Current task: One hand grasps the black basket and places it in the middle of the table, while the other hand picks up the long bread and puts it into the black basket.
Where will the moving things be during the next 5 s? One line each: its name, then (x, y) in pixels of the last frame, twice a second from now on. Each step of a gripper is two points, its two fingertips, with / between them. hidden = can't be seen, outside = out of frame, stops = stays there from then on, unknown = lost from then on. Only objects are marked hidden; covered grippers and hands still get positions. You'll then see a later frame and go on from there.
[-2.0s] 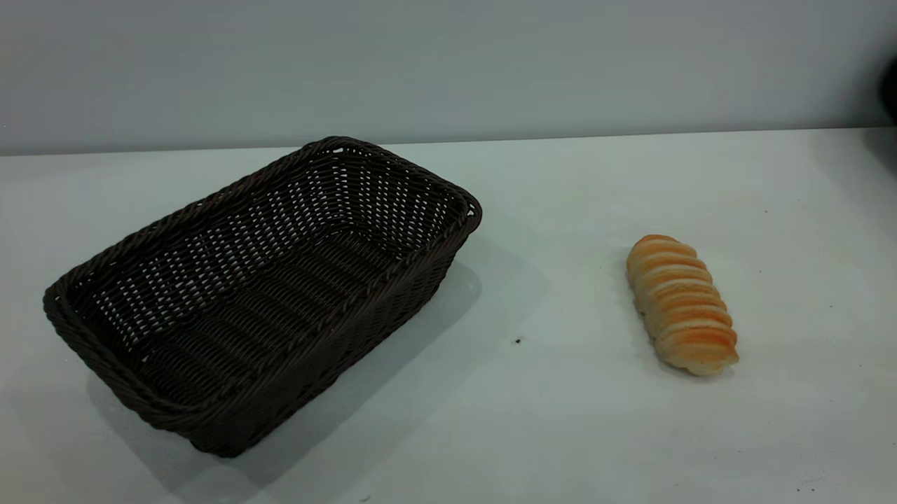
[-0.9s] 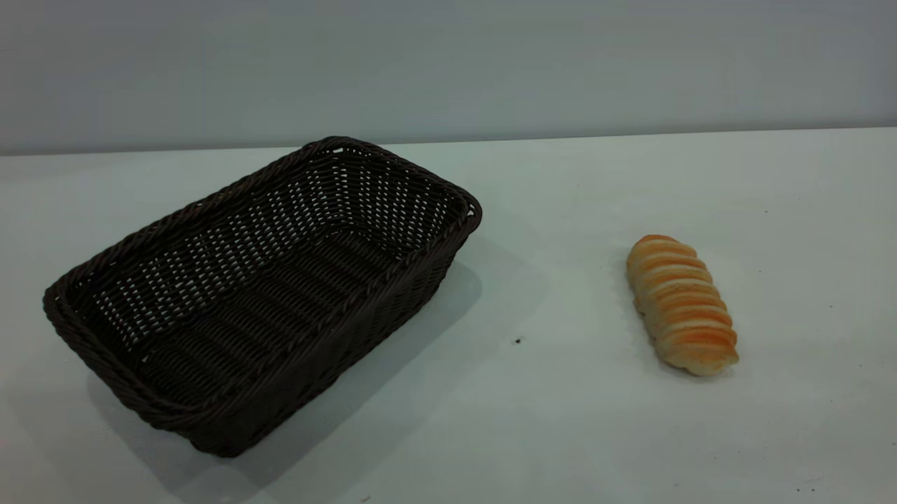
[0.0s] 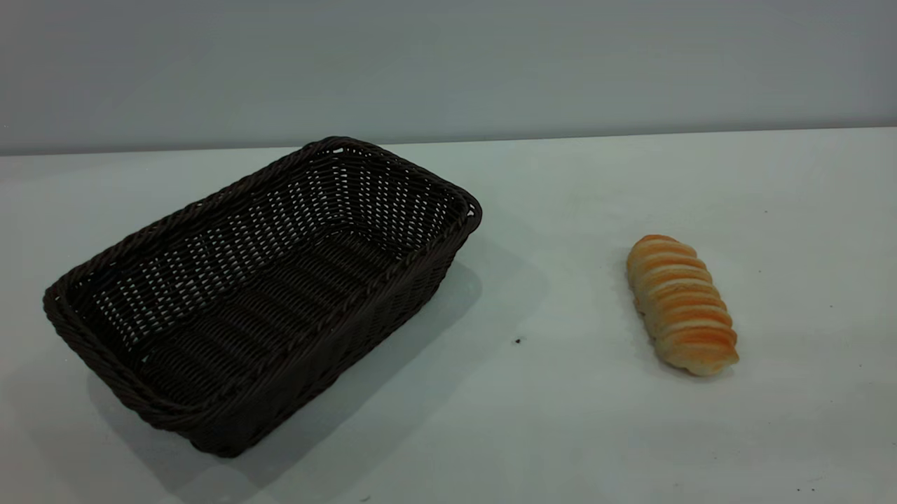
black wicker basket: (264, 295) (264, 295) (264, 295) (264, 295) (264, 295) (265, 295) (270, 294) (271, 296) (272, 303) (289, 309) (299, 298)
robot's left gripper: outside outside outside outside/(5, 281) outside/(73, 312) (69, 339)/(143, 303) (60, 369)/(138, 331) (69, 398)/(145, 361) (108, 415)/(157, 390) (127, 376)/(144, 369) (135, 289)/(152, 288)

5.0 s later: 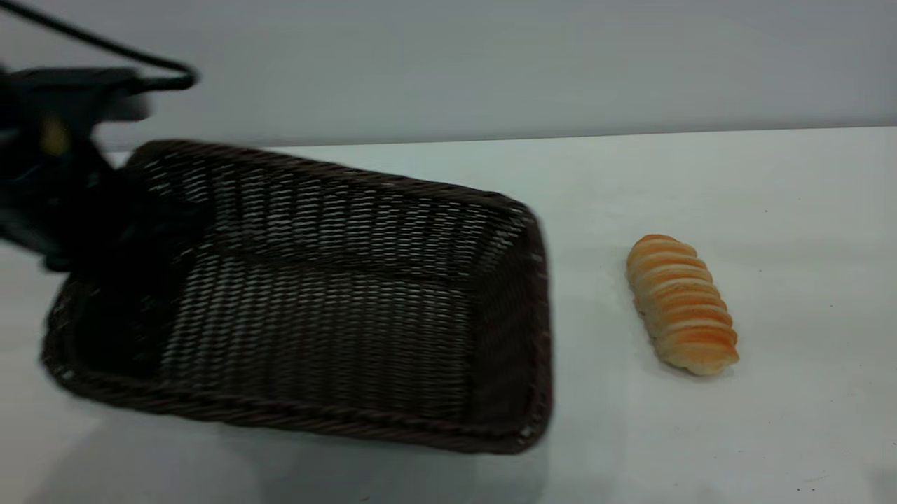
black wicker basket: (300, 297) (361, 320) (381, 333) (372, 319) (359, 335) stops
long ridged bread: (681, 305) (681, 305) (681, 305) (681, 305) (681, 305) (681, 305) (681, 305) (681, 305) (683, 307) (684, 307) (686, 256)
robot's left gripper: (147, 282)/(164, 282) (211, 322)/(227, 323) (158, 348)/(234, 351) (135, 289)/(218, 288) (118, 245)/(201, 242) outside outside outside outside outside outside
robot's right gripper: outside outside outside outside outside (852, 216)/outside (782, 234)/(827, 249) (706, 275)/(745, 286) (657, 323)/(695, 328) (692, 340)/(698, 340) (707, 288)/(709, 287)

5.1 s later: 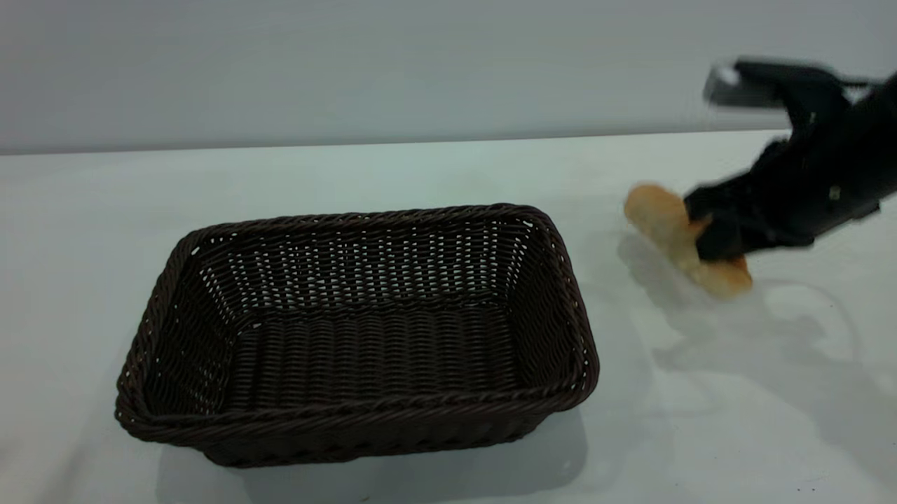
long ridged bread: (687, 239) (593, 139) (386, 173) (416, 344) (436, 367) stops
robot's right gripper: (704, 251)/(707, 251) (651, 113)/(653, 113) (424, 179)/(426, 178) (410, 264)/(438, 250) (416, 73)/(470, 53) (695, 165)/(730, 125) outside outside outside outside outside

